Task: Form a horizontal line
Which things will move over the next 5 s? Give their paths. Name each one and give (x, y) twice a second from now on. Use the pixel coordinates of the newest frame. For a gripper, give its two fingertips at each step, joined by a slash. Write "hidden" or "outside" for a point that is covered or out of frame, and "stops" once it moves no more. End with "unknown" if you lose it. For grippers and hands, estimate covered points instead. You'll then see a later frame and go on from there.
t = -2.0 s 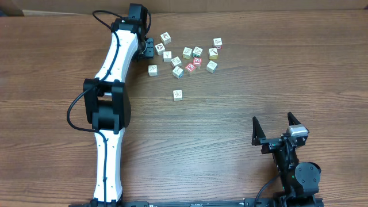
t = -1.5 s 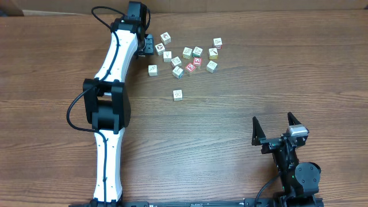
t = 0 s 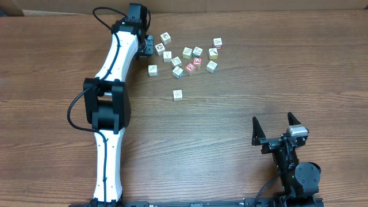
robot's left gripper: (139, 52)/(148, 51) (139, 51)/(149, 51) (140, 49)/(149, 49) (140, 49)/(149, 48) (140, 49)/(149, 49) (140, 50)/(148, 49) (141, 47)/(146, 47) (130, 33)/(135, 33) (150, 47)/(155, 46) (197, 67)/(203, 67) (202, 90)/(207, 89)

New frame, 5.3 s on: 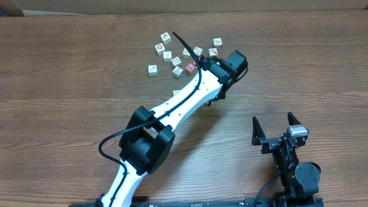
robot's left gripper: (199, 94)/(204, 94) (194, 97)/(199, 97) (192, 94)/(197, 93) (190, 96)/(199, 95) (183, 90)/(199, 90) (196, 83)/(196, 83) (163, 84)/(164, 84) (163, 93)/(163, 93) (168, 96)/(168, 96) (170, 95)/(170, 95) (171, 95)/(171, 95)

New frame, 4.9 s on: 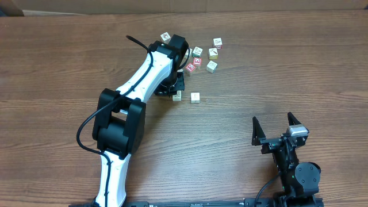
robot's left gripper: (170, 95)/(171, 95) (171, 95)/(171, 95) (171, 95)/(171, 95) (171, 95)/(171, 94) (171, 95)/(171, 95) (172, 96)/(172, 96) (168, 95)/(168, 95) (179, 70)/(179, 70) (208, 95)/(208, 95) (205, 99)/(205, 100) (202, 95)/(202, 95)

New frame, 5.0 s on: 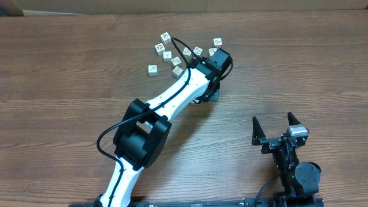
white block with faint marking: (195, 98) (193, 98) (191, 98) (189, 98) (188, 98) (187, 98) hidden hidden hidden hidden hidden
robot's left gripper: (202, 95)/(202, 95) (202, 97)/(202, 97) (198, 94)/(198, 94) (195, 94)/(195, 94) (195, 95)/(195, 95) (192, 94)/(192, 94) (194, 98)/(194, 98) (191, 104)/(191, 104) (188, 108)/(188, 108) (187, 106)/(187, 106) (187, 104)/(187, 104)

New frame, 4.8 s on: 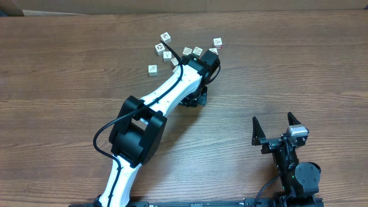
robot's left gripper: (188, 104)/(188, 104) (186, 105)/(186, 105) (186, 107)/(186, 107) (187, 109)/(187, 109) (186, 106)/(186, 106) (185, 104)/(185, 104) (185, 103)/(185, 103) (187, 104)/(187, 104) (183, 85)/(183, 85) (157, 93)/(157, 93) (161, 99)/(161, 99)

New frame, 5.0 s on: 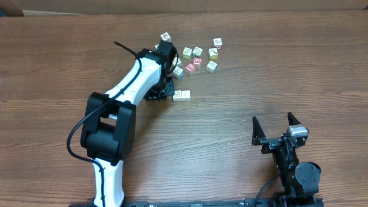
robot's left gripper: (161, 99)/(161, 99) (166, 97)/(166, 97) (171, 97)/(172, 97) (172, 97)/(172, 97) (172, 97)/(172, 97) (172, 99)/(172, 99) (176, 106)/(176, 106) (196, 109)/(196, 109) (193, 106)/(193, 106) (191, 107)/(191, 107) (189, 95)/(189, 95)

